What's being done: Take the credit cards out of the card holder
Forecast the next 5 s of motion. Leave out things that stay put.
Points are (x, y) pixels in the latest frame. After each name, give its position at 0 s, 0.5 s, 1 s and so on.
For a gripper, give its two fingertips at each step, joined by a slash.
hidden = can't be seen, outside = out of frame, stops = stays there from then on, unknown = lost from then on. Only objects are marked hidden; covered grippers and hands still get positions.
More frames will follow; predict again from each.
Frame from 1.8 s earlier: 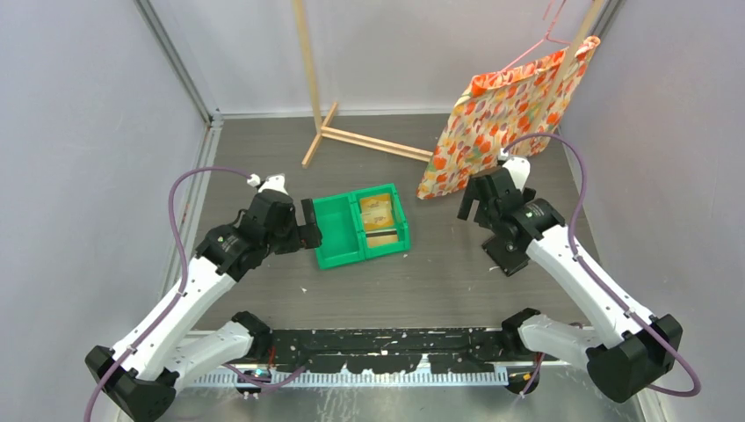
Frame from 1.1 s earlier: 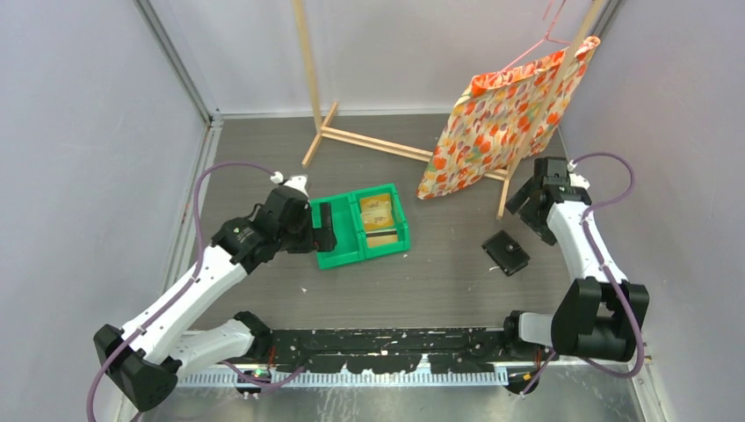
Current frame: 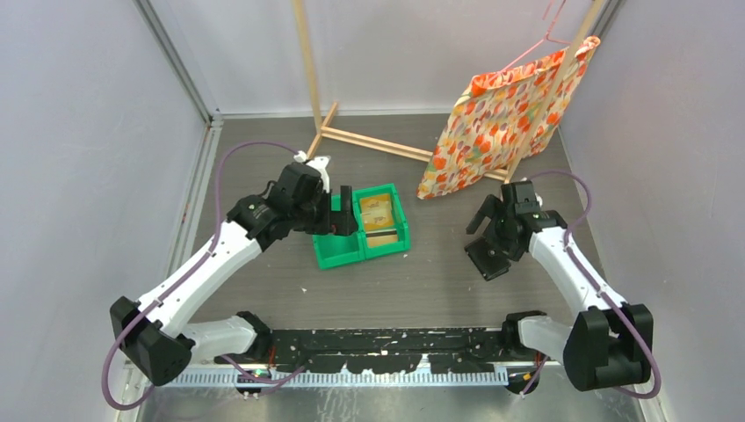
black card holder: (488, 258) (462, 265) (447, 269) (444, 268) (439, 266) (429, 249) (405, 233) (401, 234) (391, 234) stops
robot's left gripper: (324, 225)/(357, 227) (345, 233)/(378, 237) (364, 232)/(396, 235) (367, 233)/(398, 235) (369, 237)/(401, 241) (370, 244)/(397, 242) (383, 249)/(402, 240) (399, 231)/(401, 229) (387, 234)/(389, 233) stops
robot's right gripper: (471, 233)/(500, 252) (472, 239)/(498, 259) (455, 256)/(479, 268) (443, 268)/(459, 278) (449, 274)/(449, 274) (438, 257)/(438, 257) (417, 240)/(417, 240) (414, 241)/(414, 241) (424, 233)/(440, 239) (406, 241)/(424, 242) (400, 233)/(418, 235)

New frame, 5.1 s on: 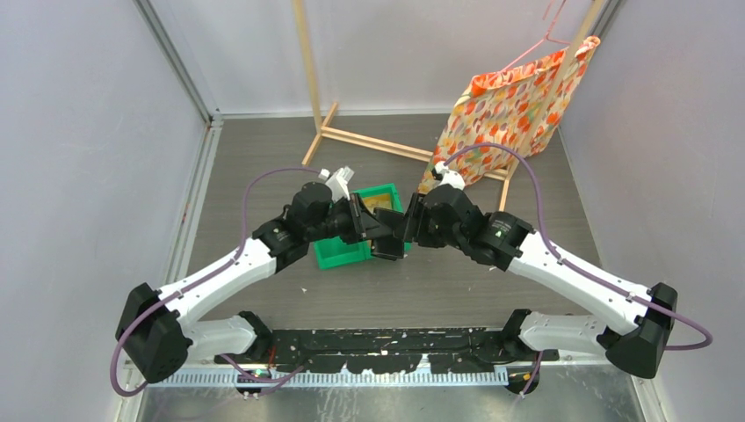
robot's right gripper: (397, 230)/(415, 232) (391, 224)/(406, 227) (393, 227)/(399, 229) (395, 232)/(395, 232) (398, 237)/(398, 237) (423, 257)/(423, 257) (389, 232)/(409, 235) (403, 245)/(404, 245) (404, 247)/(411, 249) (402, 241)/(411, 246) (402, 247)/(403, 247)

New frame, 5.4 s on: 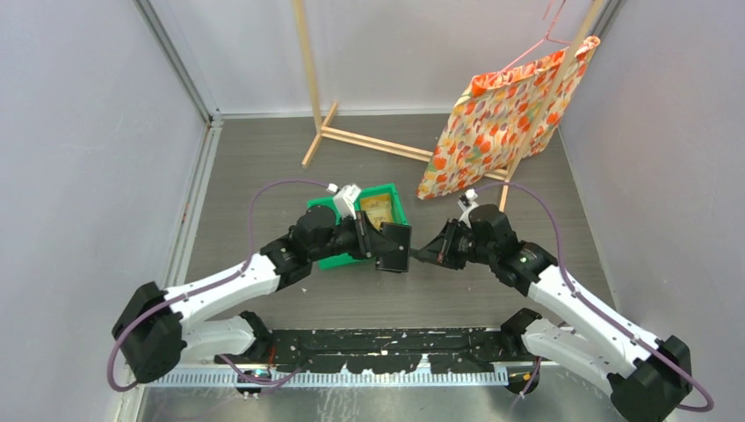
black card holder: (393, 247) (407, 258) (420, 268) (425, 280) (425, 280) (428, 281) (426, 282) (426, 282) (426, 282) (425, 282) (408, 288)
green two-compartment bin: (360, 226) (360, 226) (360, 226) (360, 226) (360, 226) (360, 226) (358, 223) (350, 206) stops
robot's left gripper: (392, 244)/(394, 244) (389, 244)/(408, 244) (372, 248)/(392, 253) (367, 256)/(385, 262) (378, 266)/(392, 268) (387, 282)/(400, 284) (375, 260)/(385, 260) (371, 236)/(380, 235) (366, 224)/(378, 224) (357, 243)/(369, 242) (352, 251)/(364, 250)
robot's right gripper: (419, 255)/(420, 255) (452, 279)/(452, 279) (433, 270)/(433, 270) (445, 258)/(446, 259) (455, 264)/(456, 264) (459, 270)/(469, 277) (456, 250)/(471, 258) (442, 261)/(458, 267) (416, 282)/(440, 278) (408, 290)/(424, 284) (391, 293)/(409, 288)

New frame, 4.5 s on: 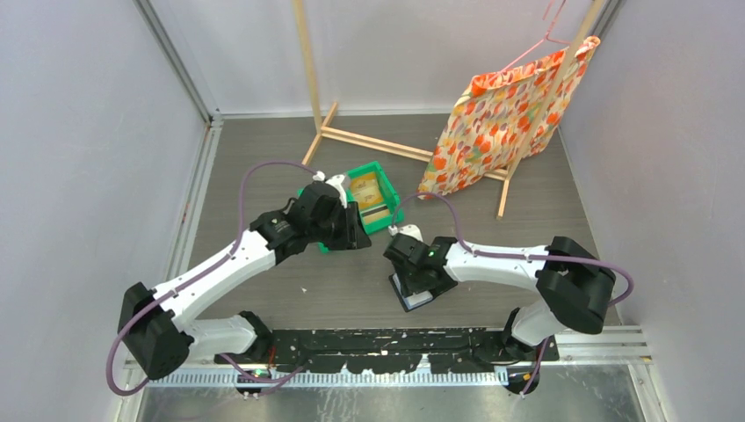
black card holder: (425, 282) (406, 288) (409, 284) (413, 281) (414, 279) (416, 278) (417, 278) (407, 275) (398, 278) (393, 281) (388, 283)
robot's left gripper: (358, 243)/(370, 243) (350, 251)/(362, 251) (349, 279)/(360, 277) (368, 286)/(381, 284) (378, 284)/(391, 281) (391, 281)/(404, 276) (404, 280)/(406, 278) (392, 275)/(393, 275) (384, 279)/(386, 279) (373, 284)/(380, 282) (357, 265)/(368, 264)
robot's right gripper: (409, 290)/(424, 284) (389, 293)/(406, 289) (393, 278)/(410, 281) (397, 275)/(412, 281) (404, 277)/(416, 283) (404, 275)/(416, 283) (405, 273)/(416, 281) (417, 271)/(435, 281) (425, 259)/(435, 263) (412, 279)/(413, 279) (414, 279)/(418, 280)

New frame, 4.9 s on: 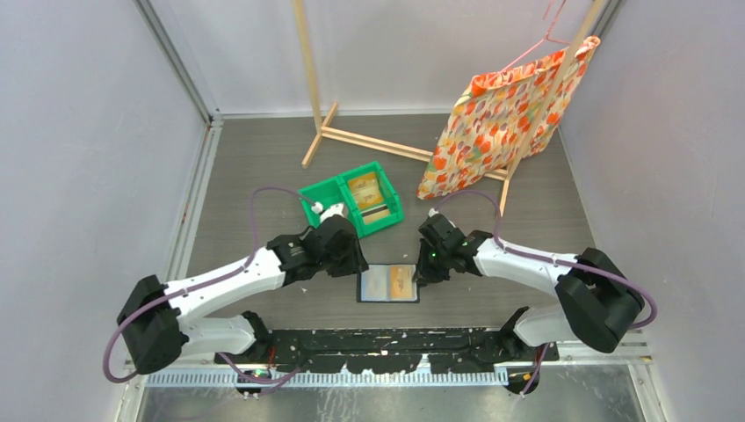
black card holder: (388, 283) (388, 283) (388, 283) (388, 283) (387, 283) (387, 283) (385, 282) (379, 281) (376, 276) (375, 270) (375, 269)
robot's left gripper: (356, 268)/(367, 266) (378, 277)/(389, 276) (387, 282)/(395, 281) (393, 283)/(400, 281) (392, 283)/(399, 281) (393, 283)/(399, 281) (393, 282)/(399, 280) (378, 274)/(386, 270) (379, 268)/(384, 264) stops
robot's right gripper: (415, 279)/(417, 280) (414, 274)/(425, 276) (411, 267)/(423, 274) (406, 263)/(413, 271) (406, 265)/(412, 272) (407, 270)/(409, 273) (405, 275)/(406, 276) (400, 272)/(401, 273) (392, 262)/(393, 262) stops

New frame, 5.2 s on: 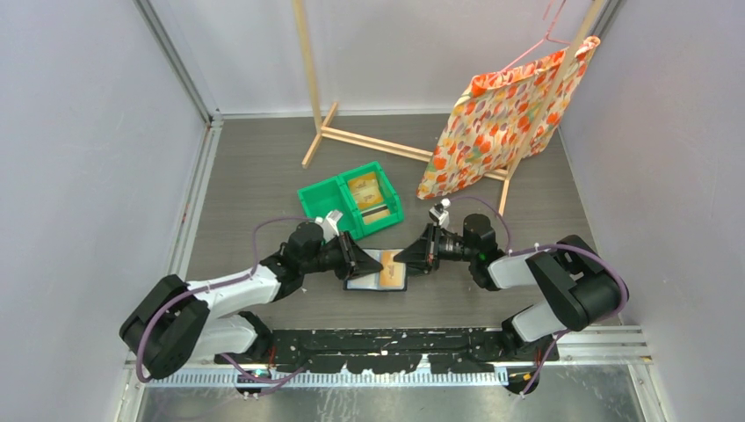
black card holder: (376, 269) (378, 269) (377, 269) (380, 269) (384, 272) (384, 281) (384, 284) (387, 286) (386, 285) (383, 280) (380, 274)
robot's right gripper: (394, 259)/(394, 260) (395, 258)/(395, 258) (394, 257)/(394, 258) (394, 257)/(395, 257) (390, 257)/(391, 261) (390, 258)/(391, 261) (391, 264)/(395, 272) (395, 275)/(402, 283) (402, 281)/(406, 285) (393, 273)/(394, 274) (388, 264)/(389, 265)

